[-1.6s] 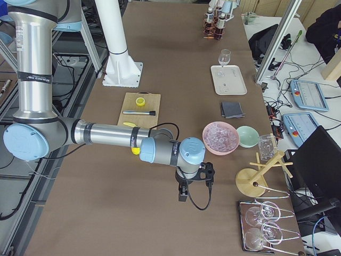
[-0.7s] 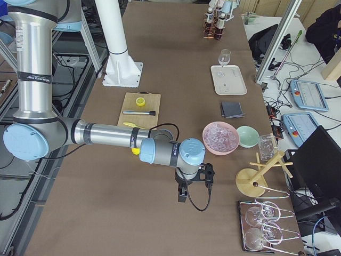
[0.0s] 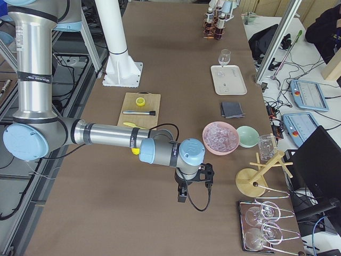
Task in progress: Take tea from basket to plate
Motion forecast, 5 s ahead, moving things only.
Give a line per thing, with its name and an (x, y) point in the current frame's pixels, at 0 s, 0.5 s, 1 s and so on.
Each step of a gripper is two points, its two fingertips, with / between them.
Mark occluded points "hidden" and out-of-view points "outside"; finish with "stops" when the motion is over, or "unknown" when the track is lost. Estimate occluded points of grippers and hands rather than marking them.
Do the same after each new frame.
copper wire basket: (214, 25) (214, 25) (214, 25) (214, 25) (214, 25) (214, 25) (214, 25) (214, 24) (212, 22) (208, 23) (199, 29)
tea bottle: (220, 27) (220, 27) (220, 27) (220, 27) (220, 27) (220, 27) (220, 27) (219, 27) (218, 25) (214, 27) (206, 33)
tea bottle: (209, 22) (209, 22) (209, 22) (209, 22) (209, 22) (209, 22) (209, 22) (209, 22) (207, 18) (202, 20) (194, 26)
tea bottle: (218, 18) (218, 18) (218, 18) (218, 18) (218, 18) (218, 18) (218, 18) (218, 18) (216, 15) (211, 15) (204, 21)
robot's left gripper: outside outside outside outside outside outside outside (215, 1)/(220, 1) outside outside outside

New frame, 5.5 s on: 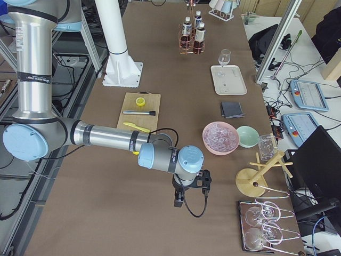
copper wire basket: (191, 35) (173, 48) (174, 49) (180, 50) (183, 53) (182, 57) (181, 61) (177, 64) (172, 65) (171, 67) (170, 68)
tea bottle: (199, 39) (181, 54) (182, 55) (188, 54) (190, 58) (189, 62) (188, 66) (185, 69) (182, 71) (179, 72) (177, 73)
tea bottle: (186, 33) (168, 45) (169, 46) (175, 47) (177, 51) (176, 55) (175, 58) (171, 61) (167, 63) (166, 63) (164, 64)
tea bottle: (197, 26) (180, 40) (181, 39) (186, 38) (188, 42) (188, 46) (188, 50) (183, 54) (177, 56) stops
robot's left gripper: (190, 9)/(193, 9) (176, 27)/(179, 28) (174, 26)/(177, 27) (177, 25)/(180, 25) (178, 29)/(181, 30) (176, 35)/(179, 36) (176, 38)/(179, 39) (175, 41)/(178, 42) (174, 41)/(178, 42) (173, 41)/(176, 41) (171, 42)/(174, 42)
robot's right gripper: (179, 182)/(177, 201) (178, 183)/(176, 203) (178, 183)/(176, 203) (177, 184)/(175, 204) (178, 184)/(176, 203) (186, 172)/(185, 191) (193, 151)/(198, 169) (194, 130)/(201, 146) (192, 114)/(202, 127) (188, 100)/(199, 111) (186, 89)/(198, 98)

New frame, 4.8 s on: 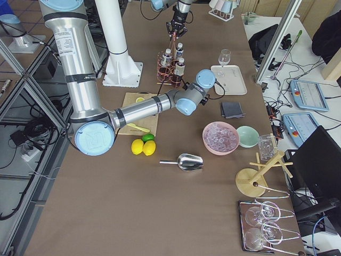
copper wire basket: (170, 68) (169, 68) (167, 69) (166, 70) (164, 71) (163, 72) stops
tea bottle: (178, 73) (176, 74) (174, 75) (172, 75) (170, 76) (169, 77) stops
tea bottle: (165, 64) (163, 65) (162, 65) (160, 66) (158, 67) (157, 67) stops
robot's left gripper: (172, 41)/(175, 42) (170, 42)/(173, 43) (167, 42)/(170, 43) (165, 43)/(168, 44) (163, 44)/(167, 45) (161, 45)/(165, 46) (160, 45)/(163, 46) stops
robot's right gripper: (187, 93)/(199, 103) (182, 85)/(196, 92) (180, 79)/(194, 84) (177, 61)/(190, 66) (174, 53)/(187, 58) (171, 55)/(183, 60) (169, 58)/(181, 63) (167, 59)/(179, 63) (164, 61)/(176, 65) (165, 62)/(176, 65) (168, 63)/(172, 64)

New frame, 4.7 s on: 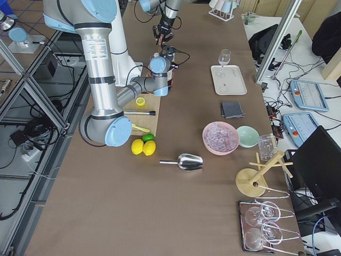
copper wire basket: (161, 74) (161, 74) (161, 74) (161, 74) (160, 74) (166, 66) (172, 59) (178, 52) (193, 36) (205, 22) (200, 17)
tea bottle: (167, 78) (168, 76) (169, 74) (176, 72) (184, 71) (200, 72) (217, 74) (232, 75) (233, 76) (233, 77) (231, 78)
tea bottle: (155, 68) (155, 68) (155, 68) (155, 68) (155, 68) (160, 62) (166, 56) (173, 49) (189, 33) (201, 19) (197, 15)
tea bottle: hidden hidden hidden hidden hidden hidden hidden (186, 45) (201, 28) (213, 14) (208, 15)
robot's left gripper: (158, 45)/(161, 47) (158, 45)/(161, 47) (158, 45)/(161, 47) (158, 45)/(161, 47) (157, 45)/(161, 47) (162, 40)/(165, 41) (171, 30)/(174, 31) (177, 25)/(180, 26) (191, 10)/(194, 11) outside outside
robot's right gripper: (167, 62)/(175, 65) (167, 63)/(171, 64) (168, 60)/(172, 61) (173, 56)/(178, 58) (186, 54)/(191, 56) (200, 57)/(205, 60) (218, 59)/(223, 61) (235, 59)/(239, 61) (237, 60)/(241, 62) (235, 62)/(238, 64) (232, 64)/(236, 66)

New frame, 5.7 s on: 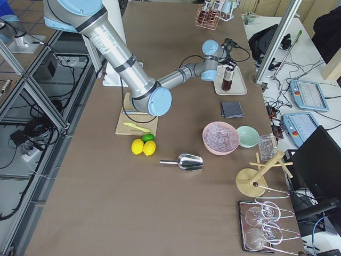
copper wire basket: (208, 15) (217, 15) (219, 16) (219, 19) (219, 21) stops
tea bottle: (204, 11) (212, 11) (214, 13) (214, 16) (214, 19) stops
tea bottle: (214, 11) (223, 9) (225, 10) (224, 13) (224, 15) stops
robot's right gripper: (230, 64)/(234, 66) (226, 61)/(236, 67) (225, 61)/(236, 68) (222, 79)/(234, 89) (216, 114)/(226, 128) (208, 144)/(210, 162) (198, 163)/(198, 182) (197, 168)/(198, 186) stops

